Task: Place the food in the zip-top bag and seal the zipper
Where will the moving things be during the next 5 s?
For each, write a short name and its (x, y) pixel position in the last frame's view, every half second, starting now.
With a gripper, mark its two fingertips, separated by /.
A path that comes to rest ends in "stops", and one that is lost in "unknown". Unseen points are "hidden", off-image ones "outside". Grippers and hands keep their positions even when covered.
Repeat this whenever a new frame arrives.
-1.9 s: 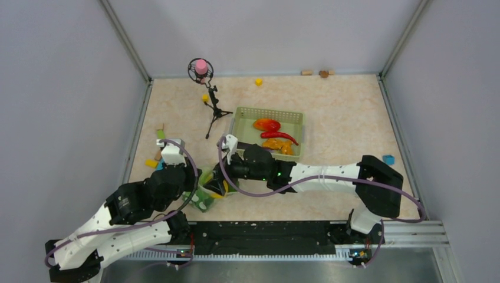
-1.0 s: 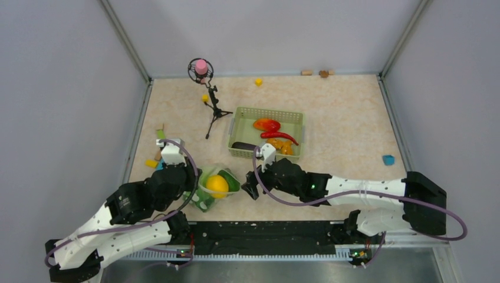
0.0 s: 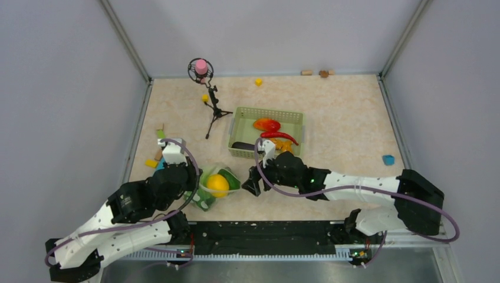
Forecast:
clear zip-top bag with green dotted print: (212, 188) (212, 188) (212, 188) (212, 188) (212, 189) (212, 189) (211, 187) (219, 182) (243, 166) (245, 167) (242, 172)
yellow lemon: (218, 185) (218, 185) (218, 184) (219, 184) (219, 184) (217, 183) (217, 185) (220, 180) (226, 166) (227, 163) (222, 168)
green bell pepper: (229, 180) (229, 180) (228, 178) (229, 179) (228, 178) (227, 178) (227, 180) (232, 174) (244, 156) (254, 161) (253, 165)
left gripper: (201, 174)/(199, 177) (202, 174)/(200, 177) (202, 174)/(200, 177) (202, 174)/(200, 177) (202, 174)/(200, 177) (202, 174)/(200, 177) (202, 174)/(200, 177) (204, 171)/(203, 174) (211, 160)/(210, 163) (217, 156)/(216, 159) (213, 161)/(213, 164)
right gripper: (242, 185)/(257, 195) (242, 186)/(256, 196) (244, 189)/(256, 197) (237, 177)/(253, 189) (235, 177)/(248, 187) (239, 180)/(252, 189) (240, 185)/(250, 191) (245, 176)/(249, 179) (257, 153)/(258, 156) (270, 158)/(271, 161) (271, 159)/(273, 162)

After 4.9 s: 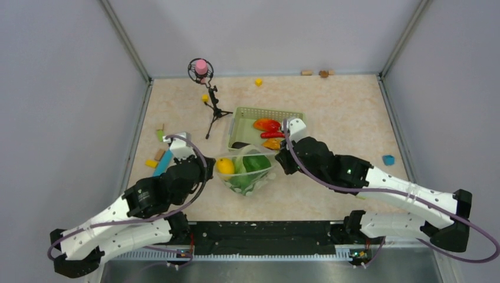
clear zip-top bag with green dotted print: (245, 170) (232, 177) (225, 178) (220, 178) (221, 178) (223, 177) (224, 177) (224, 177) (223, 178) stops
yellow lemon: (225, 167) (215, 171) (209, 172) (204, 172) (206, 171) (208, 170) (209, 170) (210, 170) (212, 169) stops
green bell pepper: (256, 163) (245, 172) (237, 171) (231, 168) stops
orange-red mango: (266, 124) (266, 124) (266, 124) (266, 124) (266, 124) hidden hidden (245, 148) (237, 158) (228, 166) (227, 180)
left gripper: (215, 160)/(214, 163) (209, 163)/(209, 166) (206, 163)/(205, 166) (202, 163)/(201, 166) (204, 161)/(204, 165) (207, 161)/(206, 164) stops
right gripper: (276, 156)/(277, 159) (260, 167)/(262, 171) (254, 145)/(266, 160) (250, 118)/(259, 135) (246, 126)/(261, 135) (249, 130)/(264, 137) (248, 132)/(259, 142) (245, 140)/(244, 155) (237, 151)/(233, 167) (230, 159)/(225, 175) (224, 175)/(232, 190)

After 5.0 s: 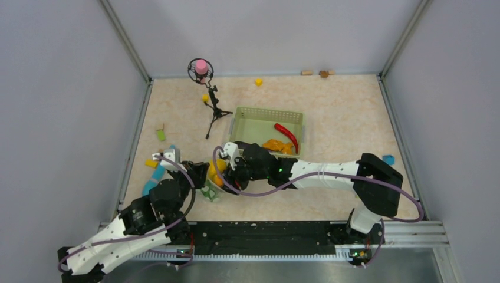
clear zip-top bag with green dotted print: (220, 181) (218, 180) (218, 180) (218, 180) (218, 180) (218, 180) (219, 180) (227, 161) (231, 162) (236, 168) (235, 172)
green bell pepper: (231, 169) (229, 166) (229, 167) (230, 167) (230, 168) (230, 168) (232, 169) (237, 151) (240, 155) (241, 164) (244, 168)
orange-red mango: (227, 181) (230, 179) (229, 179) (228, 178) (229, 178) (229, 178) (230, 180) (231, 166) (233, 171) (236, 181) (236, 184)
left gripper: (209, 163)/(209, 167) (210, 165)/(209, 167) (210, 164)/(209, 167) (209, 164)/(209, 167) (209, 164)/(209, 167) (209, 164)/(209, 167) (209, 164)/(209, 167) (204, 155)/(203, 158) (212, 157)/(211, 159) (223, 161)/(222, 164) (220, 164)/(219, 166)
right gripper: (223, 176)/(233, 192) (226, 175)/(236, 190) (228, 176)/(240, 190) (238, 170)/(248, 187) (248, 171)/(255, 181) (244, 173)/(252, 181) (248, 173)/(251, 177) (250, 148)/(252, 151) (251, 151)/(253, 154) (251, 162)/(254, 165) (256, 162)/(260, 167)

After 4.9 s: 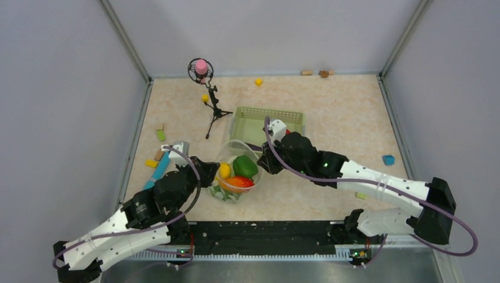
clear zip-top bag with green dotted print: (236, 170) (230, 181) (231, 179) (228, 178) stops
yellow lemon: (223, 171) (219, 176) (218, 174) (214, 173) stops
green bell pepper: (245, 167) (239, 174) (241, 174) (236, 171) (231, 169) stops
orange-red mango: (237, 184) (231, 188) (231, 187) (227, 185) stops
knobbly orange food piece: hidden hidden (278, 146) (278, 147) (279, 147) (281, 150) (281, 148) (281, 147) (282, 147) (280, 140) (269, 133)
left gripper: (220, 163)/(220, 166) (220, 166)/(219, 168) (216, 164)/(216, 167) (213, 163)/(212, 165) stops
right gripper: (257, 162)/(259, 165) (249, 166)/(265, 177) (259, 128)/(269, 144) (255, 128)/(266, 143) (251, 131)/(263, 145) (254, 138)/(268, 151) (254, 135)/(268, 147) (259, 136)/(271, 145) (264, 139)/(275, 146) (271, 134)/(277, 139) (265, 129)/(273, 138)

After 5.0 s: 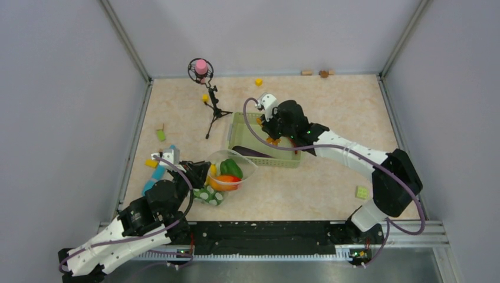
clear zip-top bag with green dotted print: (225, 177) (224, 178) (224, 182) (224, 188) (226, 188) (225, 186) (226, 186) (226, 186) (230, 182) (235, 178) (241, 175)
yellow lemon: (211, 172) (213, 174) (216, 177) (219, 181) (220, 180) (220, 178) (220, 178) (221, 178) (221, 175) (221, 171) (224, 167)
green bell pepper: (231, 169) (232, 170) (233, 173) (233, 178) (234, 178) (234, 180) (234, 181) (234, 181) (240, 180) (246, 179) (252, 178)
orange-red mango: (224, 183) (226, 184) (228, 186) (232, 190) (233, 191) (232, 191) (231, 192) (230, 193) (231, 191) (232, 188) (233, 185)
knobbly orange food piece: (269, 133) (251, 158) (240, 173) (237, 174) (238, 173) (238, 172) (238, 174) (239, 175) (241, 173) (243, 171) (245, 169)
left gripper: (211, 163)/(210, 165) (213, 164)/(212, 166) (216, 166)/(215, 168) (219, 170)/(219, 172) (219, 169)/(218, 171) (217, 168)/(216, 170) (216, 168)/(216, 170) (217, 169)/(216, 171) (216, 166)/(215, 169) (214, 164)/(214, 167) (222, 161)/(221, 164)
right gripper: (265, 129)/(273, 138) (245, 153)/(250, 160) (232, 168)/(237, 174) (230, 169)/(237, 175) (230, 172)/(244, 181) (236, 171)/(251, 184) (246, 166)/(258, 187) (254, 170)/(265, 191) (258, 171)/(265, 185) (261, 172)/(265, 179) (264, 173)/(267, 176)

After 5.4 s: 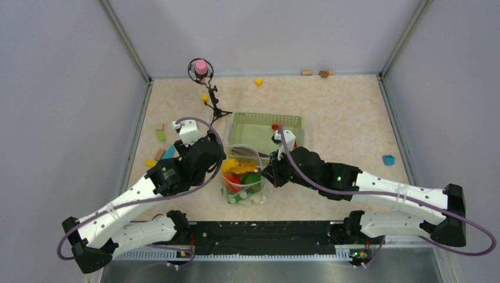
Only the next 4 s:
clear zip-top bag with green dotted print: (243, 174) (237, 177) (236, 178) (235, 178) (233, 178) (228, 177) stops
yellow lemon: (230, 166) (227, 169) (227, 169) (227, 170) (224, 167) (218, 162) stops
green bell pepper: (252, 182) (242, 184) (242, 186) (241, 187) (239, 185) (234, 184) (227, 186) stops
orange-red mango: (232, 181) (223, 185) (223, 186) (223, 186) (220, 183) (214, 177) stops
knobbly orange food piece: (243, 168) (237, 170) (236, 171) (236, 171) (235, 171) (232, 170) (228, 169) stops
left gripper: (225, 153)/(224, 156) (227, 161)/(225, 164) (212, 160)/(210, 166) (212, 165)/(210, 171) (215, 170)/(214, 173) (208, 168)/(207, 171) (208, 162)/(207, 166) (211, 159)/(211, 162) (211, 159)/(210, 162)
right gripper: (262, 172)/(264, 175) (248, 177)/(250, 181) (247, 178)/(249, 181) (245, 179)/(248, 182) (243, 183)/(250, 191) (243, 178)/(258, 195) (249, 138)/(259, 156) (242, 133)/(256, 150) (242, 142)/(256, 155)

